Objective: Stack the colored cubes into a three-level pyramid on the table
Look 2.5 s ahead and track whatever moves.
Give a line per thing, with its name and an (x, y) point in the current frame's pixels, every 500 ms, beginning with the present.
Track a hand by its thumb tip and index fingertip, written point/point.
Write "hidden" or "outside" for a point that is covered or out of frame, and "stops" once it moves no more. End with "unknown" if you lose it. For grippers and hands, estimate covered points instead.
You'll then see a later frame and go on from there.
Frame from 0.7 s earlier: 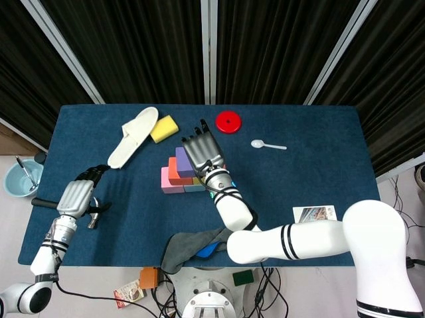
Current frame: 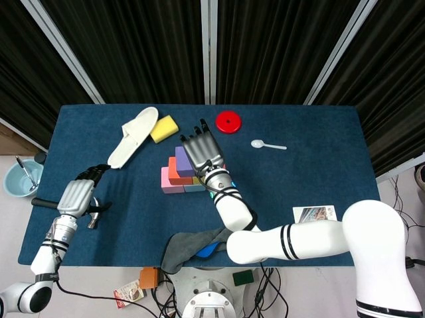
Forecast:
left hand: (110, 204)/(110, 166) (110, 204)/(110, 166) (111, 204)/(110, 166) (103, 201)/(101, 163) (77, 195)/(71, 157) (55, 210)/(47, 173)
right hand: (187, 166)/(182, 136) (188, 166)/(183, 137) (188, 166)/(182, 136) (202, 165)/(193, 129) (243, 163)/(234, 116) (320, 185)/(326, 138)

